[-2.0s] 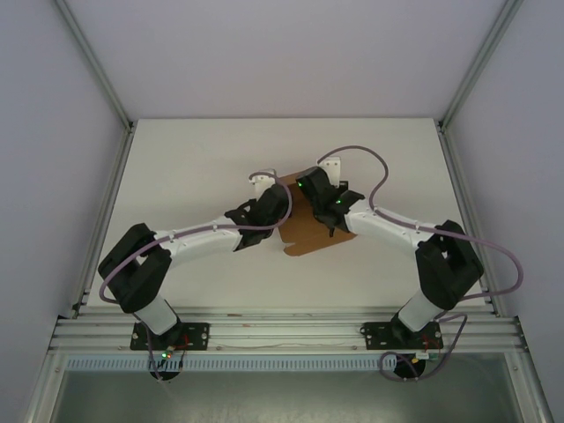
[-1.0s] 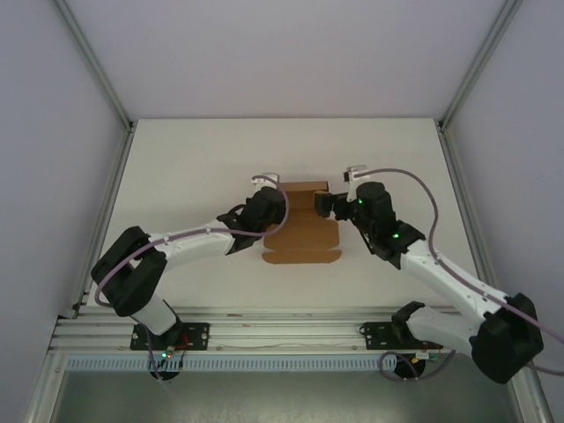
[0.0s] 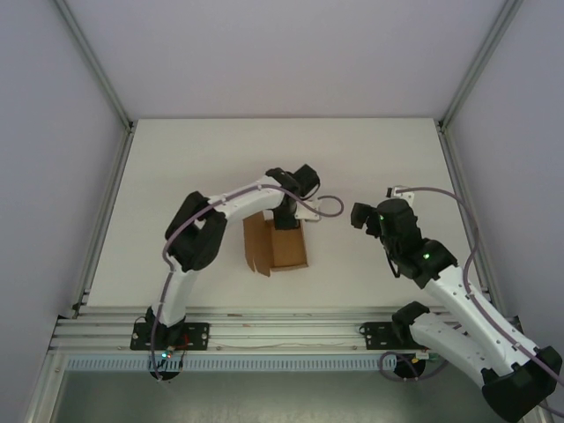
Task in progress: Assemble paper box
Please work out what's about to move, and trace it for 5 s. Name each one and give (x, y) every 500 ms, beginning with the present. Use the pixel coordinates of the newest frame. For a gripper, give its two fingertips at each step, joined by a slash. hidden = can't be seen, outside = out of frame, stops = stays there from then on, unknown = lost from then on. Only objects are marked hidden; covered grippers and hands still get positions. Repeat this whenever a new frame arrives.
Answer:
brown cardboard box: (277, 241) (279, 228) (281, 228) (281, 228) (281, 228) (281, 228) (286, 202) stops
robot's left gripper: (288, 219)/(288, 220) (294, 216)/(294, 218) (299, 200)/(298, 216) (297, 171)/(299, 204) (205, 168)/(241, 176) (194, 205)/(227, 202) (201, 203)/(233, 200) (227, 193)/(257, 199) (249, 167)/(267, 187) (256, 173)/(264, 192) (261, 177)/(265, 186)
robot's right gripper: (355, 210)/(390, 210) (356, 213)/(390, 213) (355, 214)/(389, 214) (358, 211)/(392, 211) (314, 214)/(338, 198) (282, 219)/(288, 208) (304, 221)/(309, 218) (304, 221)/(324, 217) (309, 192)/(332, 171) (304, 190)/(310, 172) (312, 188)/(314, 182)

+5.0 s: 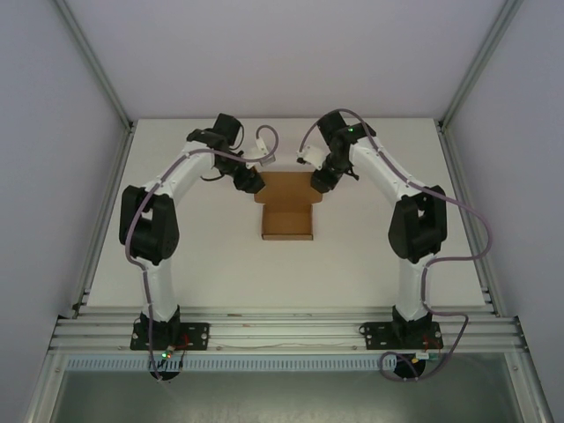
brown cardboard box: (287, 205) (291, 200) (297, 190) (299, 189) (299, 191) (296, 198) (286, 201) (285, 213) stops
robot's left gripper: (262, 177)/(265, 186) (267, 182)/(267, 182) (274, 166)/(275, 167) (277, 168)/(278, 168) (281, 175)/(282, 175) (277, 185)/(287, 187) (265, 185)/(293, 189) (237, 184)/(267, 183) (231, 190)/(260, 184) (246, 189)/(268, 184) (254, 198)/(271, 194)
robot's right gripper: (312, 188)/(314, 182) (315, 182)/(315, 182) (315, 172)/(316, 172) (312, 174)/(312, 174) (314, 182)/(315, 182) (315, 197)/(315, 197) (307, 200)/(307, 200) (304, 202)/(304, 202) (301, 206)/(302, 205) (302, 206)/(302, 205) (300, 211)/(302, 210)

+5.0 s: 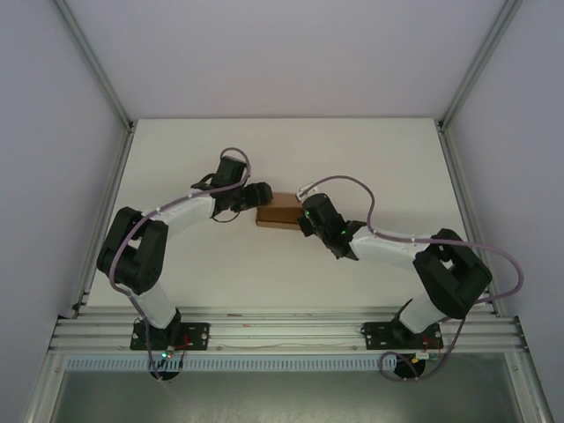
brown cardboard box: (281, 211) (281, 213) (283, 213) (284, 212) (284, 212) (284, 209) (283, 204) (287, 207) (292, 210) (294, 213) (290, 218)
robot's left gripper: (254, 198)/(271, 194) (255, 211)/(269, 208) (259, 211)/(272, 208) (261, 211)/(273, 208) (261, 210)/(267, 208) (262, 209)/(264, 207) (257, 207)/(269, 202) (270, 185)/(286, 213) (276, 199)/(286, 230) (278, 192)/(288, 222) (284, 193)/(288, 211)
robot's right gripper: (300, 211)/(302, 209) (308, 231)/(331, 215) (305, 205)/(334, 197) (297, 211)/(317, 210) (299, 206)/(318, 209) (290, 209)/(307, 214) (287, 200)/(293, 204) (305, 195)/(311, 207) (305, 200)/(309, 212) (305, 203)/(309, 215) (305, 197)/(309, 215)

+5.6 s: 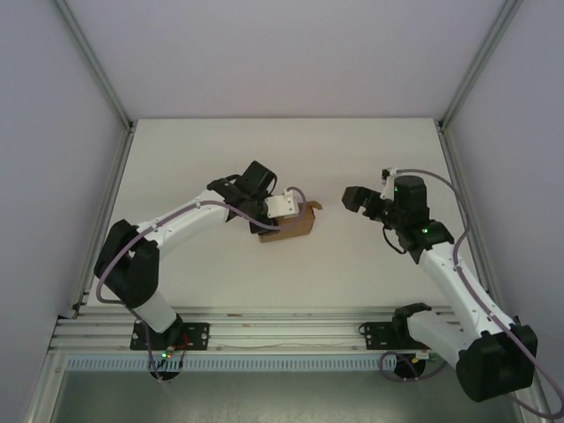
robot's left gripper: (277, 211)/(279, 226) (277, 217)/(278, 231) (277, 217)/(278, 231) (277, 217)/(279, 231) (279, 214)/(282, 229) (274, 203)/(284, 232) (243, 206)/(259, 218) (249, 214)/(253, 217) (253, 216)/(253, 216) stops
robot's right gripper: (342, 196)/(366, 196) (314, 208)/(325, 195) (310, 211)/(310, 210) (307, 212)/(307, 212) (310, 210)/(310, 210) (303, 214)/(303, 214) (301, 215)/(301, 214) (301, 216)/(301, 216) (301, 219)/(301, 219) stops

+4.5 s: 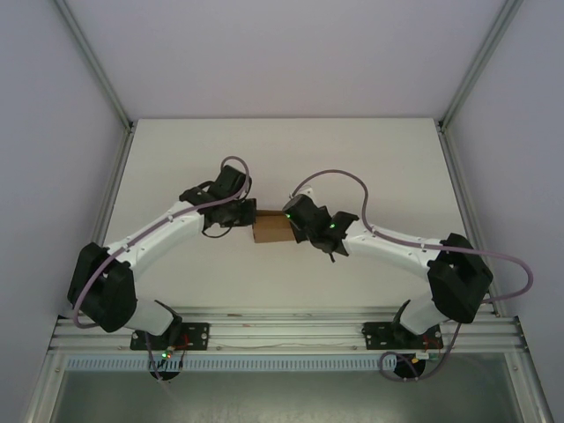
robot's left gripper: (253, 215)/(254, 215) (254, 213)/(254, 213) (254, 213)/(254, 213) (255, 214)/(255, 214) (257, 218)/(258, 218) (257, 218)/(258, 218) (248, 225)/(270, 234) (238, 213)/(265, 214) (250, 222)/(263, 222) (257, 228)/(258, 228) (259, 226)/(264, 227)
robot's right gripper: (300, 221)/(300, 221) (299, 221)/(299, 221) (299, 221)/(299, 221) (299, 221)/(299, 221) (288, 228)/(310, 215) (300, 217)/(316, 212) (301, 218)/(312, 216) (301, 218)/(310, 217) (302, 220)/(309, 219) (302, 224)/(305, 223) (306, 224)/(309, 222)

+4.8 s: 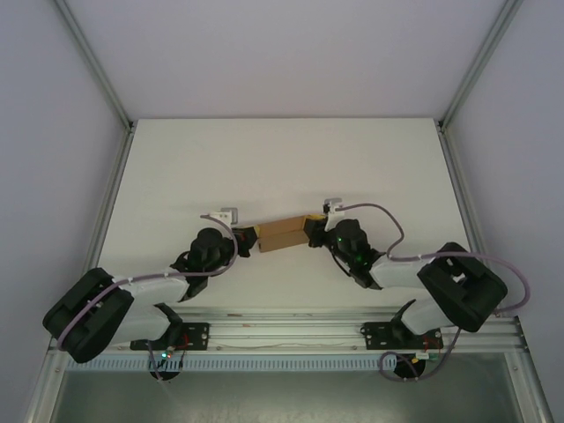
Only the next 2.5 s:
brown cardboard box: (284, 234) (285, 235) (286, 237) (289, 233) (291, 228) (294, 223)
robot's left gripper: (258, 229)/(258, 229) (246, 215)/(268, 219) (197, 197)/(228, 192) (188, 213)/(219, 207) (180, 213)/(211, 205) (164, 207)/(195, 197)
robot's right gripper: (302, 222)/(304, 221) (298, 222)/(315, 212) (285, 243)/(289, 211) (288, 236)/(287, 217) (301, 227)/(299, 209) (299, 259)/(298, 226)

